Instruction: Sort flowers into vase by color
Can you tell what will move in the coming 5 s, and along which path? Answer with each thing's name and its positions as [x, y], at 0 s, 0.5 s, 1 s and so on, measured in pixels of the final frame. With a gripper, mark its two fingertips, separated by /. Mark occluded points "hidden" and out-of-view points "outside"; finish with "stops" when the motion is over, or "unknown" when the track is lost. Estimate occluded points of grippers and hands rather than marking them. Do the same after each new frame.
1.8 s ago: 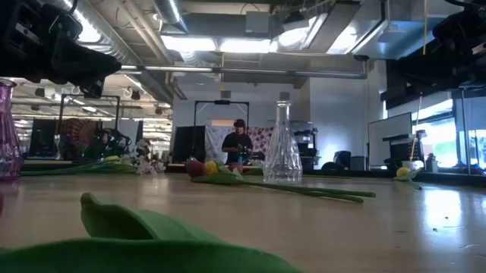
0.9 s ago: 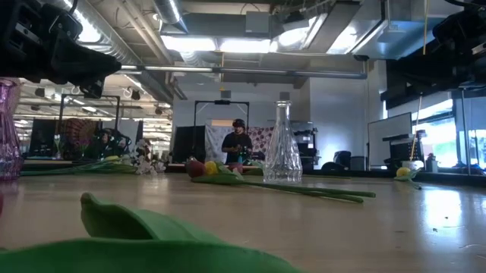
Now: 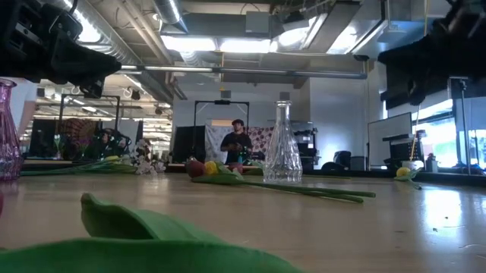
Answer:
yellow tulip: [407, 175] [407, 175] [407, 175] [407, 175] [403, 173] [370, 128] [331, 64] hidden hidden hidden hidden
robot's right gripper: [380, 47]/[380, 49] [373, 70]/[374, 70] [364, 126]/[390, 130] [392, 166]/[419, 166] [401, 179]/[414, 181] [358, 135]/[359, 135] [319, 18]/[319, 19] outside outside outside outside

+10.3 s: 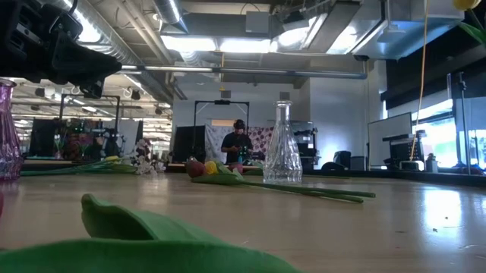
robot's left gripper: [120, 64]/[116, 60] [120, 64]/[116, 60] [120, 64]/[116, 60] [120, 64]/[116, 60] [120, 64]/[116, 60] [120, 64]/[116, 60] [120, 64]/[116, 60] [120, 64]/[116, 60] [130, 66]/[128, 63] [134, 65]/[133, 63] [129, 26]/[126, 19]
robot's right gripper: outside outside outside outside/[369, 11] outside outside outside/[334, 18] [333, 60]/[338, 72] outside/[352, 5] outside outside

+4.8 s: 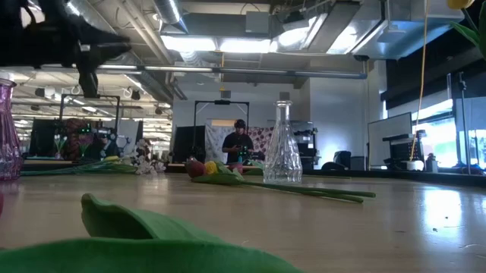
yellow tulip: [260, 182] [260, 182] [260, 182] [260, 182] [260, 182] [257, 182] [244, 183] [231, 183] [216, 182] [208, 172] [235, 88]
red tulip: [240, 181] [240, 181] [240, 181] [240, 181] [240, 181] [237, 181] [225, 182] [211, 182] [195, 182] [165, 180] [134, 179]
robot's left gripper: [131, 42]/[129, 35] outside outside outside [263, 108]/[268, 103] [262, 156]/[275, 145] [255, 165]/[270, 158] [194, 166]/[211, 163] [201, 174]/[217, 170] [205, 177]/[209, 176] [230, 53]/[230, 52]
robot's right gripper: outside outside outside outside outside/[347, 6] outside/[348, 9] outside/[353, 13] outside/[351, 10] outside/[358, 13] outside/[361, 14] outside

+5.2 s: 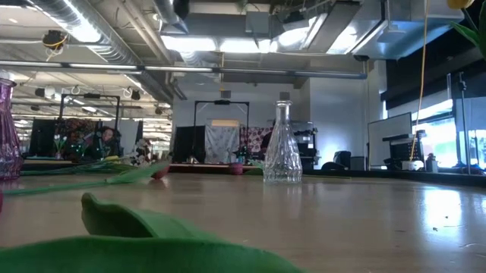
yellow tulip: [254, 34] hidden [287, 15] [341, 9] [377, 11] hidden hidden hidden hidden hidden [461, 34]
robot's left gripper: outside outside outside outside outside outside outside outside outside outside [173, 85]/[188, 79]

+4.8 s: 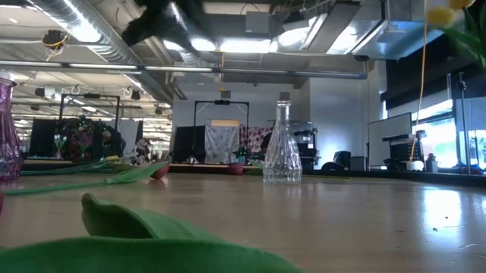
red tulip: [121, 178] [121, 178] [120, 179] [174, 136] [221, 82] [264, 27] [274, 31] [273, 34] [270, 40] [268, 47] [267, 52]
robot's left gripper: [198, 58]/[211, 47] [156, 136]/[173, 137] [141, 177]/[156, 180] [187, 147]/[188, 147] outside outside outside outside [271, 13]/[275, 8] [263, 27]/[271, 16] [250, 37]/[258, 23]

